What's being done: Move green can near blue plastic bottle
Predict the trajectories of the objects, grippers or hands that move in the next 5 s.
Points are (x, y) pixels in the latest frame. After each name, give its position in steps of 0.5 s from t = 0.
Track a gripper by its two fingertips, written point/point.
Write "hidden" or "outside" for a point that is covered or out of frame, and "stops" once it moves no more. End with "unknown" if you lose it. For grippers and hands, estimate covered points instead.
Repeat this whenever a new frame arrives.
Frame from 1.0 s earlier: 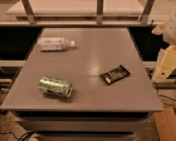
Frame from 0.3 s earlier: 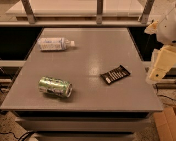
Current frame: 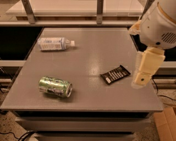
green can: (55, 87) (55, 87) (55, 87) (55, 87) (55, 87) (55, 87) (55, 87) (55, 85) (56, 79) (51, 72) (49, 69)
robot gripper with yellow fingers: (136, 86)/(129, 32) (116, 93)/(107, 33) (104, 94)/(95, 33) (84, 97)/(78, 38) (62, 102)/(61, 51) (52, 104)/(54, 61) (49, 102)/(54, 68) (51, 97)/(56, 73) (53, 89)/(56, 75) (49, 82)/(51, 68) (47, 79)/(50, 66)

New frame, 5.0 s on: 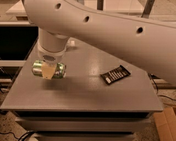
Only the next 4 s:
green can: (49, 69) (53, 62) (54, 56) (53, 52) (53, 47) (55, 46) (56, 45) (57, 46) (57, 49)
robot gripper with yellow fingers: (47, 79)/(50, 66) (51, 71)/(53, 58) (52, 65)/(54, 53) (52, 60)/(53, 49) (52, 55)/(53, 44) (54, 54)/(55, 43) (55, 53)/(56, 42) (55, 53)/(57, 41) (54, 56)/(56, 38)

